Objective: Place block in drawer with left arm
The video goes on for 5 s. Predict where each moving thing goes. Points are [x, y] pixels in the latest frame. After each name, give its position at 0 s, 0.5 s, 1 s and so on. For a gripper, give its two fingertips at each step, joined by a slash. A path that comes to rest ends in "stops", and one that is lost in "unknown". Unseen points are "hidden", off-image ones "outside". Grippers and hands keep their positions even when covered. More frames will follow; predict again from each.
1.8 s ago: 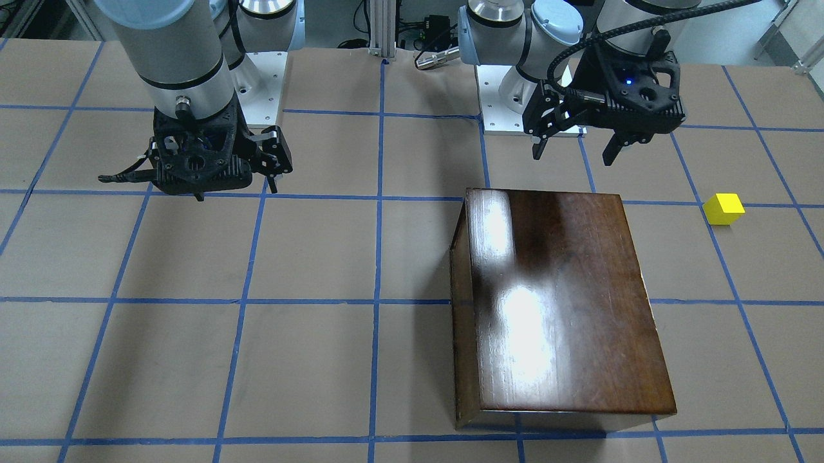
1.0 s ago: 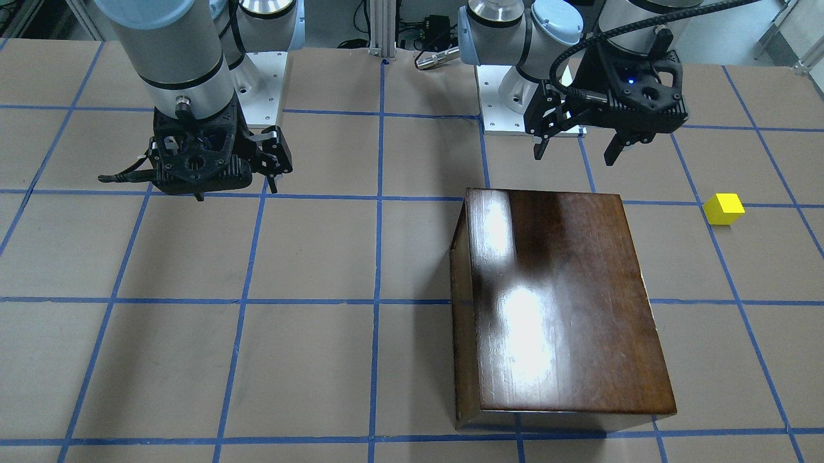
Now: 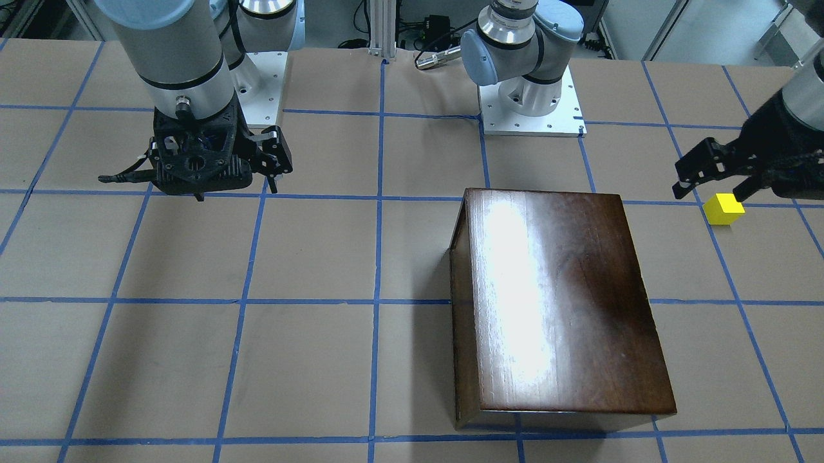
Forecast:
light wooden drawer with dark front: hidden hidden hidden hidden hidden hidden [565, 307] [571, 307] [582, 307] [595, 308] [610, 308]
robot's left gripper: [737, 200]/[681, 197] [758, 242]/[710, 234] [726, 272]/[687, 261] [696, 287]/[662, 274] [672, 294]/[642, 282] [662, 301]/[633, 291] [657, 304]/[629, 295] [662, 308]/[633, 300] [674, 306]/[644, 298] [687, 301]/[657, 294] [700, 295]/[670, 290]

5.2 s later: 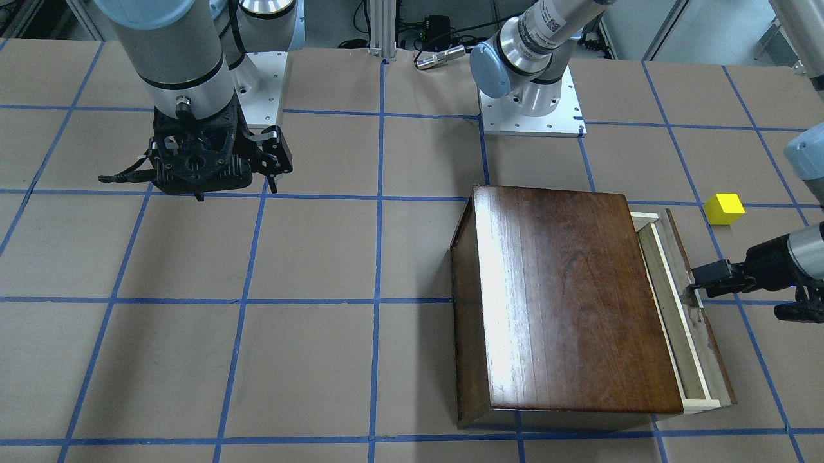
light wooden drawer with dark front: [617, 309] [629, 309] [641, 309] stops
robot's left gripper: [706, 292]/[677, 288] [715, 289]/[686, 285] [726, 285]/[697, 282] [736, 280]/[707, 278] [763, 271]/[730, 267] [787, 224]/[747, 220] [791, 168]/[746, 163] [757, 150]/[706, 147] [678, 159]/[619, 157] [612, 167]/[549, 163] [605, 170]/[541, 168]

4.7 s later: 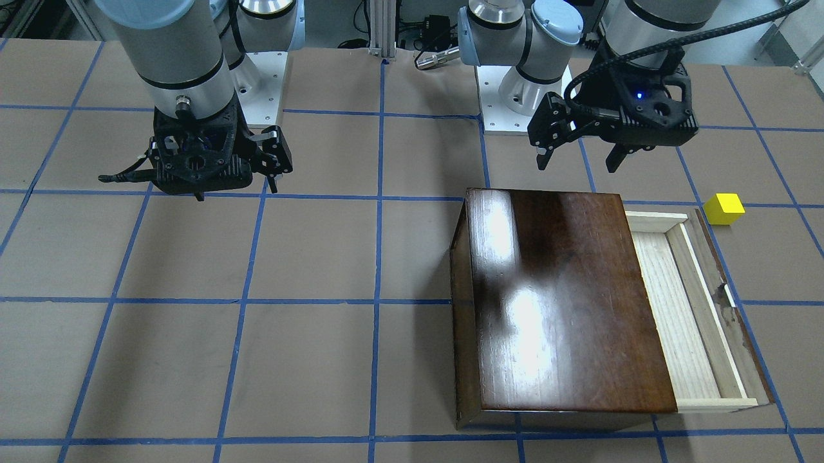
robot's left gripper: [605, 168]/[542, 165] [606, 170]/[542, 169] [608, 169]/[544, 167] [661, 162]/[594, 156] [750, 154]/[683, 144] [810, 146]/[750, 128] [808, 169]/[761, 139] [784, 192]/[752, 158] [754, 201]/[735, 166] [740, 213]/[724, 179] [733, 220]/[719, 186]

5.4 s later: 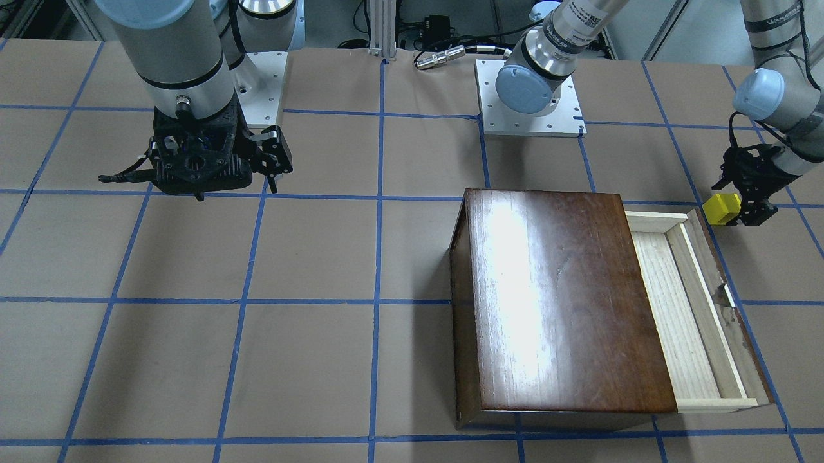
yellow block: [724, 208] [722, 208] [721, 207] [721, 207] [722, 207] [753, 205] [783, 202] [799, 207] [759, 237] [721, 256] [684, 271]
robot's left gripper: [727, 224]/[714, 191] [722, 228]/[709, 195] [718, 226]/[708, 202] [716, 226]/[708, 207] [716, 226]/[708, 207] [732, 222]/[722, 203] [776, 216]/[762, 196] [808, 229]/[792, 204] [765, 260]/[750, 233] [703, 282]/[690, 253] [674, 294]/[663, 265]

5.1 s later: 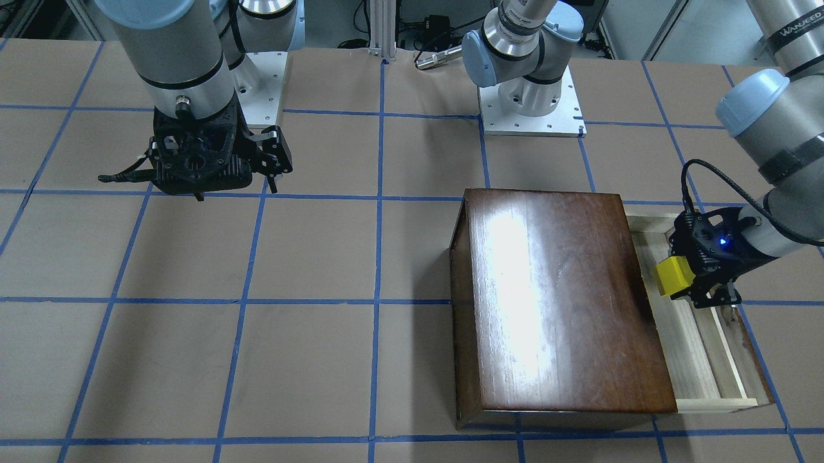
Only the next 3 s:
robot's left gripper: [672, 295]/[662, 267] [681, 305]/[662, 257] [689, 270]/[659, 221] [681, 208]/[636, 165] [635, 188]/[576, 161] [579, 175]/[518, 169] [564, 169]/[503, 169]

